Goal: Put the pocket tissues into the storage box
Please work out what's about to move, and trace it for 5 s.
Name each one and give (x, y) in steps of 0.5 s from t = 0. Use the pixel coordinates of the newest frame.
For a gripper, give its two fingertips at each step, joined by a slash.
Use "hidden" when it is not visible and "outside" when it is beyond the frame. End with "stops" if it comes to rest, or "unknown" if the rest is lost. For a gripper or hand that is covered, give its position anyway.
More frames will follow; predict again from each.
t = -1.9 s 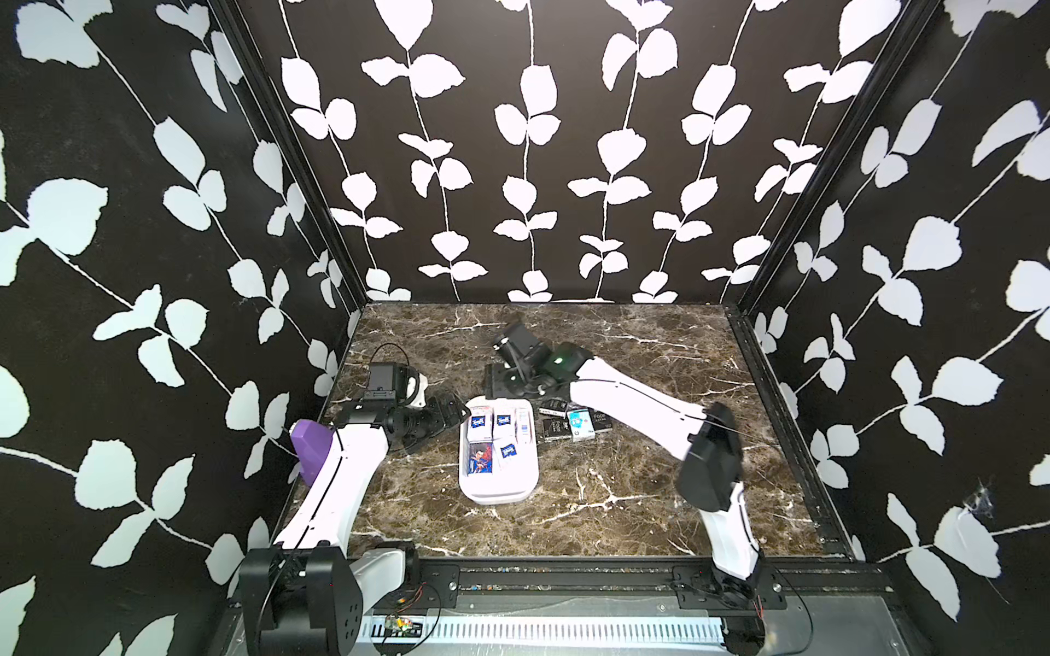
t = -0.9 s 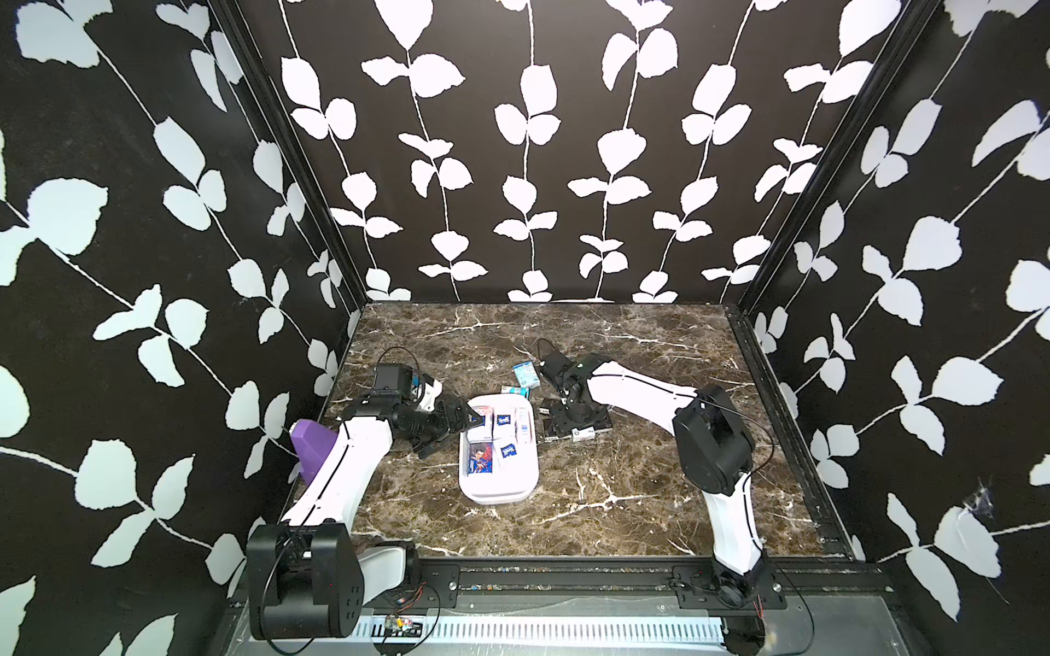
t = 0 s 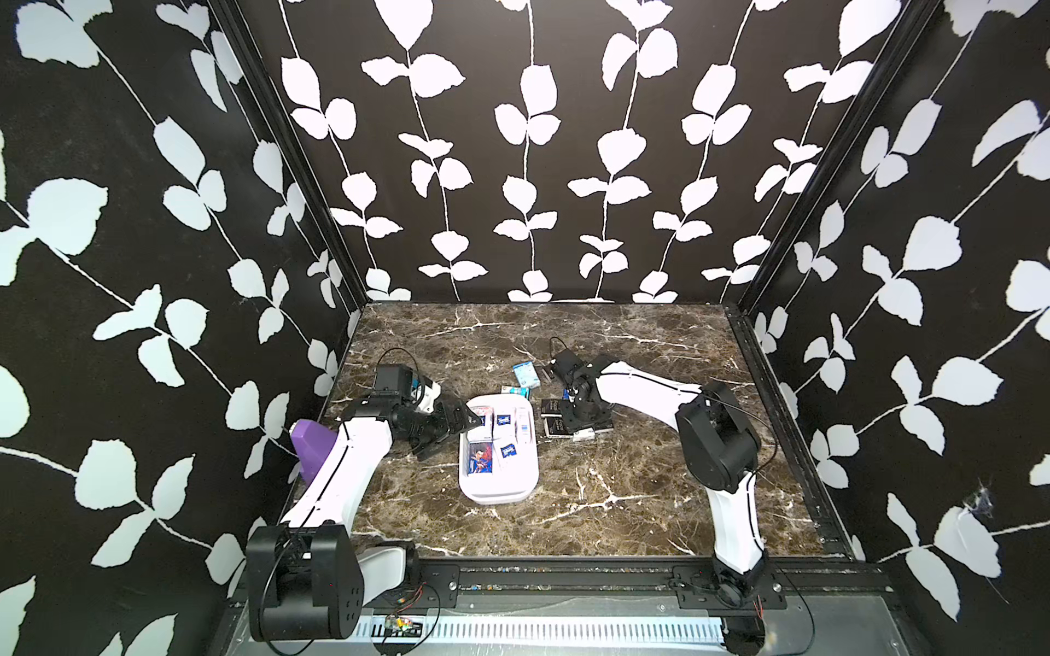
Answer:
teal and white tissue pack: (581, 425) (584, 415) hidden hidden hidden (503, 427) stops
black tissue pack: (600, 418) (600, 418) hidden hidden hidden hidden (600, 418) (600, 418) (600, 418) (600, 417) (571, 423)
right gripper: (569, 431)/(568, 413) (574, 420)/(573, 403) (533, 421)/(533, 407) (492, 423)/(494, 410) (490, 421)/(492, 408) (489, 418)/(491, 404) (538, 404)/(538, 389) (573, 408)/(572, 393) (582, 417)/(579, 403) (590, 422)/(587, 407) (564, 432)/(562, 417)

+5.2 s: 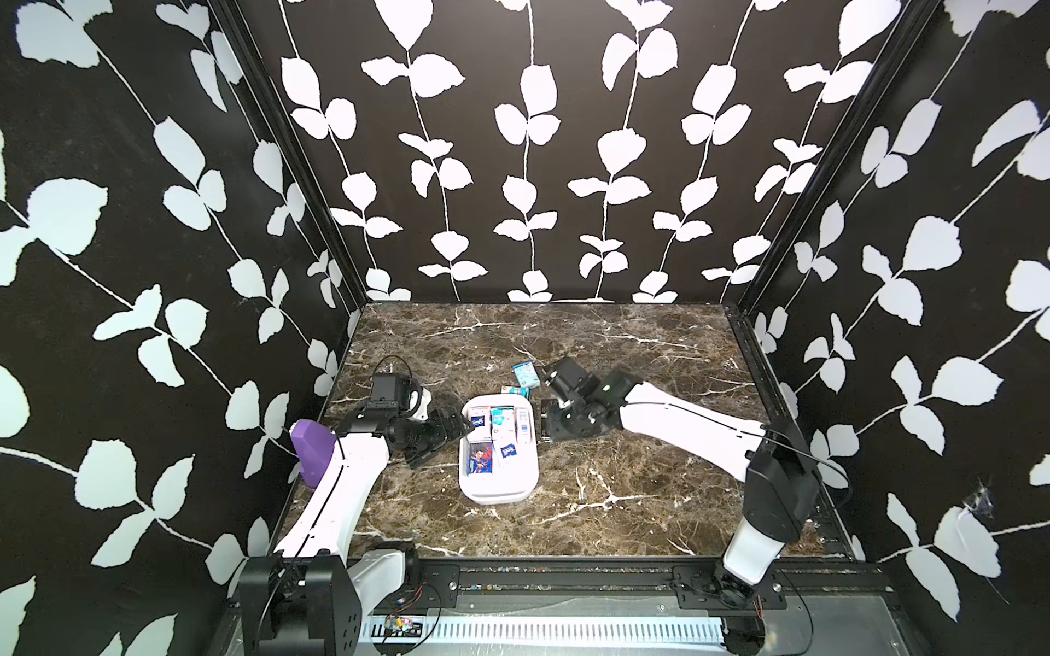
black tissue pack: (556, 426) hidden hidden (520, 453) (520, 453) (520, 453) (519, 453) (518, 453) (517, 453) hidden hidden
black tissue pack: hidden hidden hidden hidden (555, 428) (555, 428) (557, 428) (559, 428) (563, 425) (536, 449) (509, 474)
right gripper: (550, 436)/(548, 421) (511, 459)/(510, 445) (504, 461)/(502, 447) (504, 457)/(502, 441) (523, 418)/(523, 402) (543, 423)/(541, 408) (545, 426)/(544, 411) (548, 429)/(546, 414) (551, 428)/(550, 413) (525, 453)/(523, 439) (499, 479)/(497, 464)

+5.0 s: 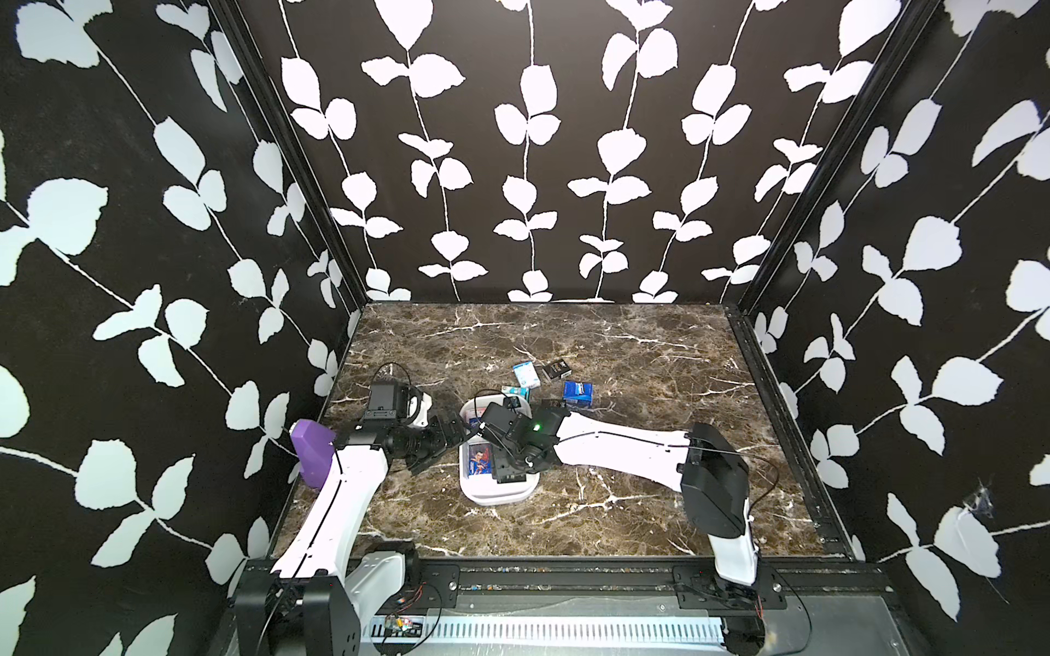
black tissue pack: (553, 407) hidden (553, 407) (552, 408) (551, 408) (554, 408) (554, 411) (546, 423) (530, 441) (501, 470) (488, 484)
right gripper: (499, 479)/(497, 464) (517, 439)/(515, 422) (534, 417)/(532, 400) (533, 414)/(531, 398) (532, 412)/(531, 397) (536, 413)/(533, 399) (537, 418)/(534, 403) (534, 432)/(531, 417) (521, 451)/(517, 436) (489, 479)/(484, 464) (475, 480)/(470, 463)

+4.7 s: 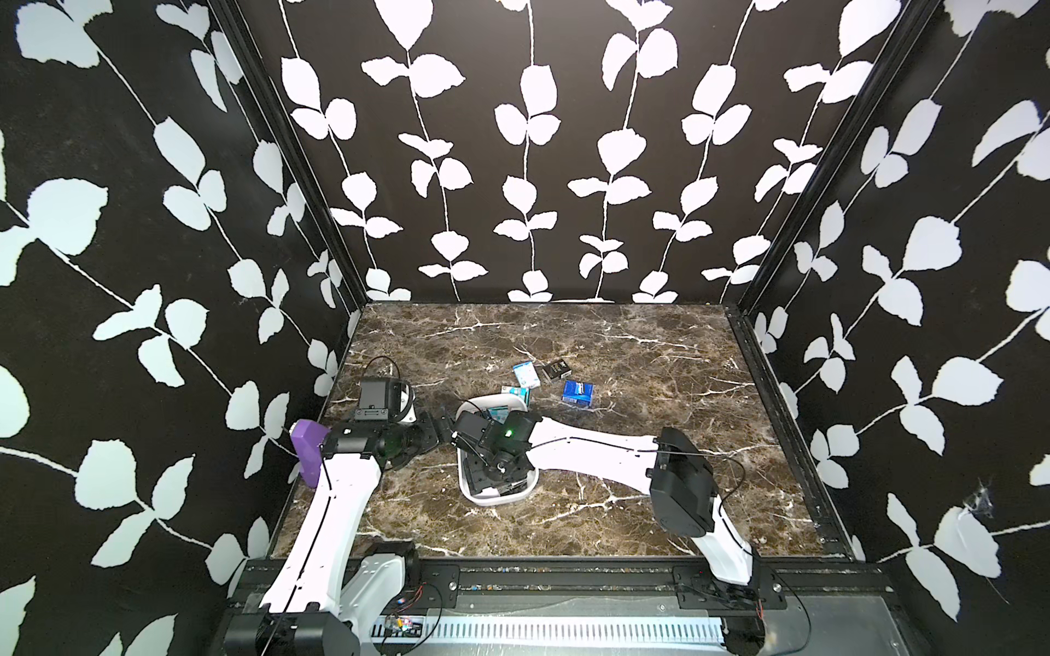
dark blue tissue pack: (577, 392) (577, 392) hidden (577, 392) (577, 393) (576, 395) hidden hidden (482, 458) (486, 465) (489, 467)
right gripper: (476, 490)/(471, 476) (474, 472)/(469, 454) (536, 408)/(535, 392) (550, 393)/(549, 377) (555, 396)/(552, 380) (557, 397)/(555, 383) (555, 393)/(553, 380) (519, 420)/(517, 405) (477, 469)/(472, 453) (471, 465)/(465, 444) (494, 429)/(489, 410)

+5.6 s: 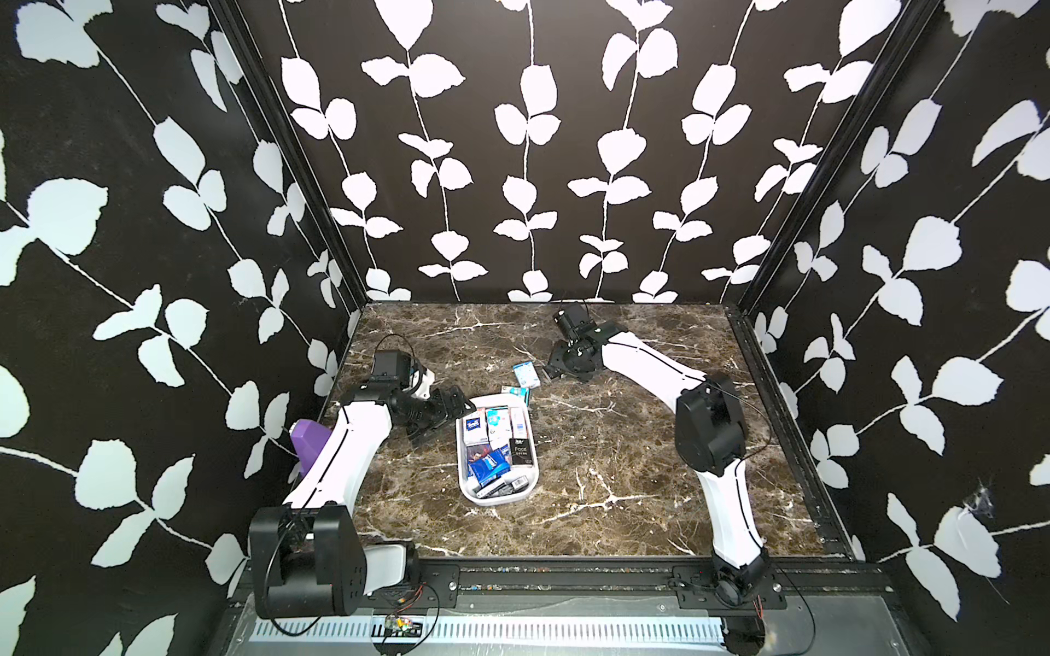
black tissue pack: (556, 369) (556, 369) (556, 369) (555, 366) (532, 391) (512, 422) stops
right gripper: (550, 372)/(550, 358) (551, 377)/(548, 364) (551, 374)/(548, 363) (552, 370)/(551, 360) (533, 394)/(531, 384) (515, 423)/(511, 411) (520, 402)/(518, 387) (526, 369)/(528, 354) (525, 371)/(527, 356) (525, 372)/(526, 359) (518, 376)/(519, 366)

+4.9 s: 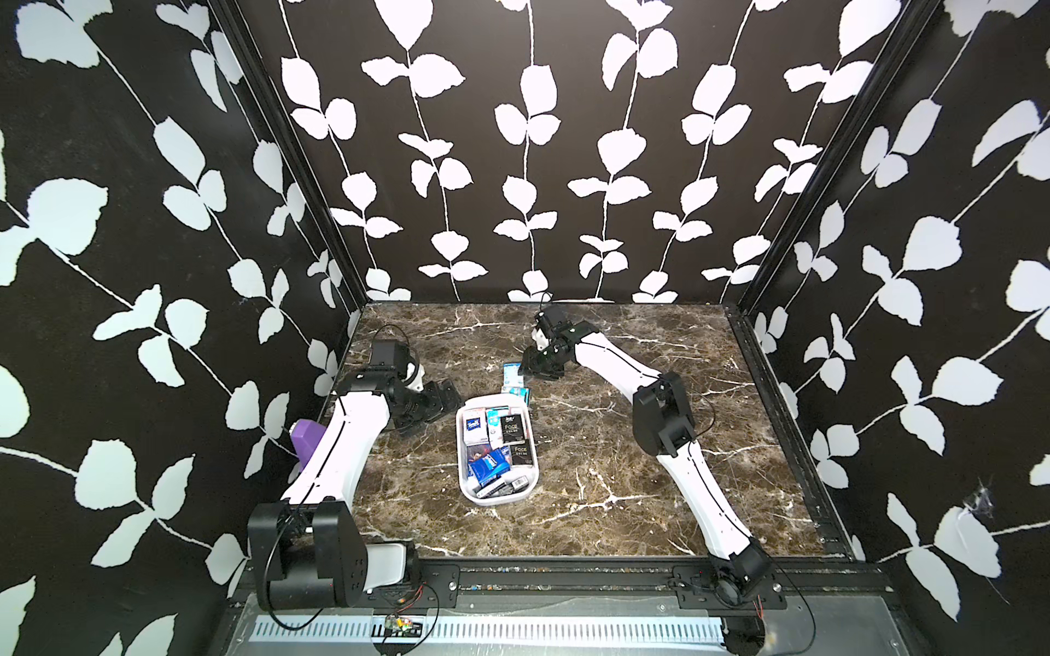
white storage box: (497, 449) (497, 449) (497, 449) (497, 449) (497, 449) (497, 449) (497, 452) (515, 461) (553, 472) (573, 444) (576, 438)
teal and white tissue pack: (497, 425) (497, 425) (497, 425) (497, 425) hidden (497, 425) (496, 426) (512, 433) (549, 443) (577, 420) (581, 417)
black tissue pack: (520, 449) (520, 449) (520, 449) (520, 449) (520, 449) (520, 449) (520, 449) hidden hidden hidden (600, 443)
black tissue pack: (512, 485) (512, 485) (512, 485) (512, 485) (512, 485) (512, 485) (516, 487) (537, 496) (574, 513) (588, 482) (589, 476)
black tissue pack: (487, 485) (487, 485) (487, 485) (487, 485) (487, 485) (487, 485) (492, 489) (514, 499) (550, 515) (565, 480) (566, 473)
dark blue tissue pack: (489, 467) (489, 467) (489, 467) (489, 467) (489, 467) (489, 467) (491, 470) (511, 480) (547, 495) (565, 461) (568, 454)
black tissue pack: (512, 428) (512, 428) (512, 428) (512, 428) hidden (512, 428) (510, 428) (509, 428) hidden hidden (597, 421)
light blue tissue pack: (514, 376) (507, 377) (505, 366) (503, 354) (477, 456) (475, 452) (475, 454) (492, 464) (527, 479) (550, 444) (553, 436)
left gripper: (464, 403)/(451, 385) (464, 403)/(451, 385) (463, 405)/(451, 386) (466, 409)/(453, 389) (468, 413)/(456, 399) (468, 416)/(456, 403) (468, 417)/(456, 403) (470, 412)/(455, 396) (471, 406)/(453, 387) (502, 397)/(488, 380) (506, 411)/(524, 376)
right gripper: (522, 374)/(523, 364) (509, 380)/(509, 371) (509, 369)/(509, 360) (509, 358)/(510, 350) (490, 459)/(487, 447) (509, 453)/(502, 430) (527, 461)/(517, 441) (546, 475)/(538, 460) (582, 491)/(576, 478) (599, 467)/(594, 453) (602, 453)/(598, 438)

